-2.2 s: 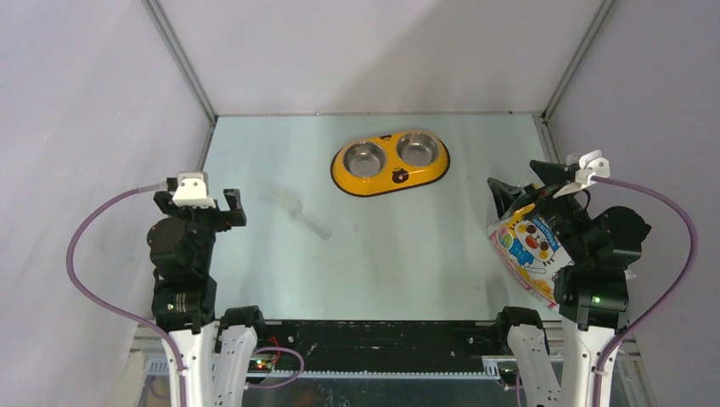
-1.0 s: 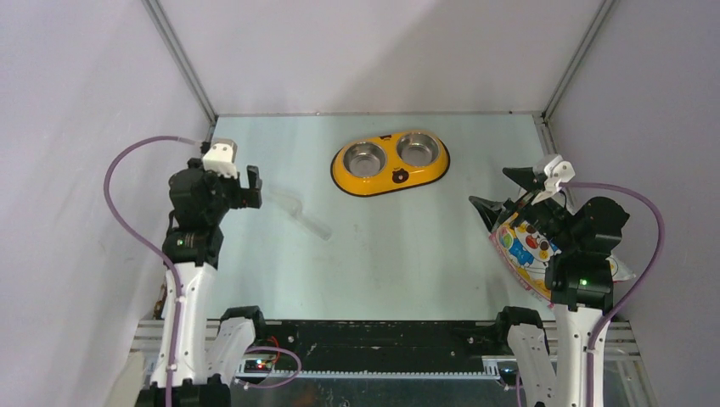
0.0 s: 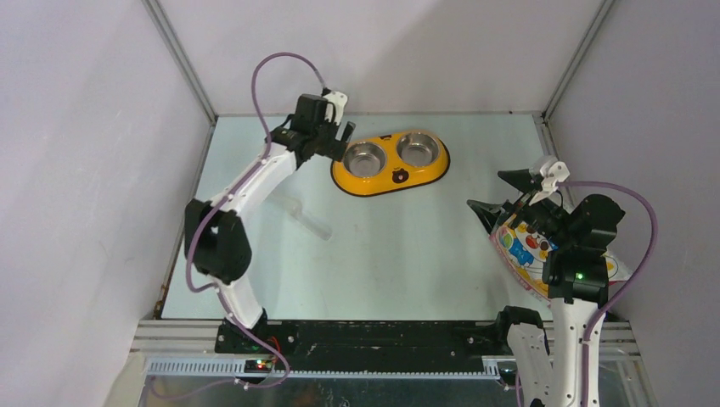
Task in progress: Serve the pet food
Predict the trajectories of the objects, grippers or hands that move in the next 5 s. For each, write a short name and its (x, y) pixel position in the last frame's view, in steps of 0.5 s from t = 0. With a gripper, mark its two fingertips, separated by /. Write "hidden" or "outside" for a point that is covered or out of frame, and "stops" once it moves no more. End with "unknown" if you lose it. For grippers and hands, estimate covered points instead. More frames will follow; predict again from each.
yellow double pet bowl: (390, 163) (390, 163) (390, 163) (389, 163) (385, 161) (384, 161) (384, 161) (380, 160) (374, 160) (363, 158) (357, 156)
robot's left gripper: (313, 137)/(342, 149) (328, 147)/(354, 160) (327, 151)/(350, 164) (322, 139)/(343, 151) (316, 139)/(337, 152) (316, 144)/(339, 159) (326, 142)/(349, 154) (361, 158)/(368, 160) (337, 158)/(350, 157) (319, 150)/(335, 146) (304, 136)/(328, 128)

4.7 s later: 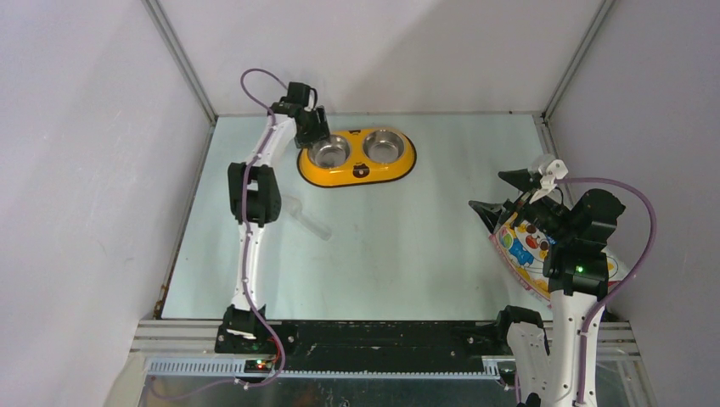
robot's left gripper: (311, 147)/(329, 141) (293, 119)/(321, 115) (270, 196)/(298, 209) (261, 208)/(291, 222) (263, 211)/(292, 226) (264, 210)/(293, 225) (275, 196)/(302, 215) (301, 178)/(326, 202) (362, 165)/(380, 192) (416, 184)/(429, 212) (451, 205)/(463, 230)
robot's right gripper: (470, 199)/(497, 173) (470, 201)/(497, 174) (474, 207)/(503, 178) (510, 200)/(555, 184) (583, 235)/(642, 243) (621, 250)/(675, 269) (633, 227)/(687, 243) (632, 242)/(682, 257) (625, 250)/(672, 263) (631, 273)/(678, 286) (622, 300)/(669, 309)

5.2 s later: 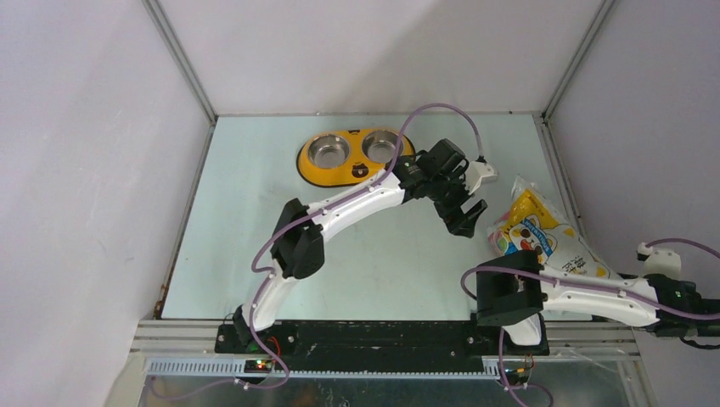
yellow and white pet food bag: (544, 243) (545, 244) (536, 236) (522, 225) (484, 205) (459, 191) stops
robot's left gripper: (459, 210)/(472, 234) (468, 210)/(484, 231) (473, 211)/(490, 229) (444, 205)/(463, 220) (388, 188)/(409, 201) (386, 188)/(408, 202) (376, 182)/(397, 198) (382, 179)/(404, 193) (395, 185)/(416, 198) (408, 193)/(428, 203) (410, 200)/(430, 209)
robot's right gripper: (619, 308)/(665, 315) (599, 305)/(641, 314) (587, 289)/(626, 298) (567, 264)/(603, 270) (526, 243)/(559, 240) (495, 230)/(524, 222) (520, 225)/(554, 220) (529, 192)/(564, 193) (494, 162)/(521, 166) (473, 170)/(497, 173) (468, 171)/(490, 173)

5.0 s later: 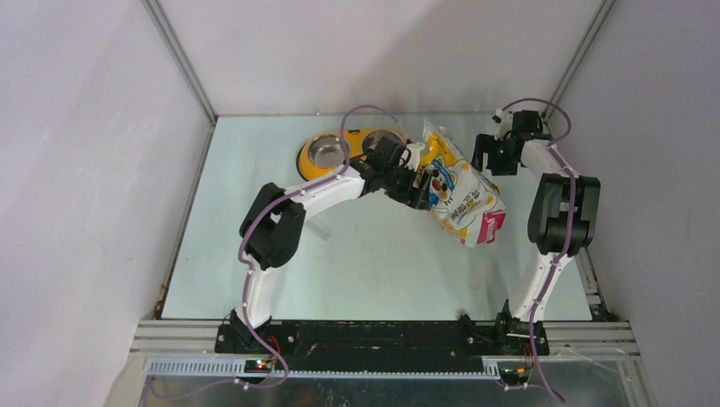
robot's left gripper: (410, 199)/(430, 209) (411, 201)/(432, 210) (406, 208)/(427, 216) (392, 206)/(416, 218) (360, 192)/(382, 209) (282, 206)/(308, 229) (244, 209)/(277, 228) (241, 206)/(275, 221) (325, 149)/(350, 172) (355, 174)/(374, 194) (374, 171)/(392, 191)
robot's right gripper: (468, 171)/(490, 173) (465, 172)/(485, 172) (454, 174)/(473, 171) (462, 173)/(485, 172) (504, 142)/(537, 140) (476, 130)/(510, 115) (461, 149)/(492, 136) (460, 148)/(491, 138) (456, 133)/(486, 121) (457, 144)/(487, 131) (456, 145)/(486, 134)

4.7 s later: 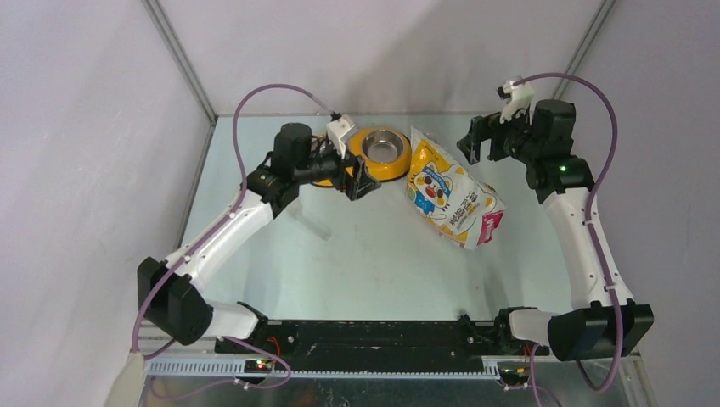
robot's left gripper: (362, 164)/(381, 184) (387, 188)/(404, 208) (388, 196)/(404, 215) stops
robot's right gripper: (458, 143)/(489, 131) (454, 147)/(483, 135) (452, 149)/(481, 136) stops

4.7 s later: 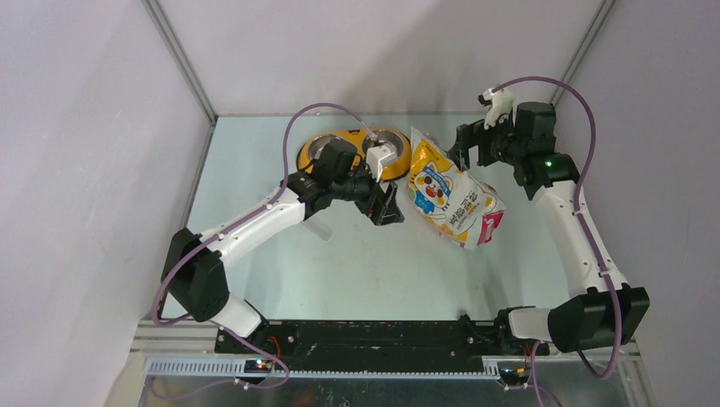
robot's right gripper: (448, 153)/(478, 139) (450, 152)/(480, 139) (450, 152)/(480, 139) (452, 151)/(483, 137) (451, 153)/(481, 138) (449, 154)/(479, 139) (445, 154)/(474, 139) (436, 146)/(465, 133) (432, 144)/(460, 131) (426, 142)/(453, 130) (423, 142)/(450, 130)

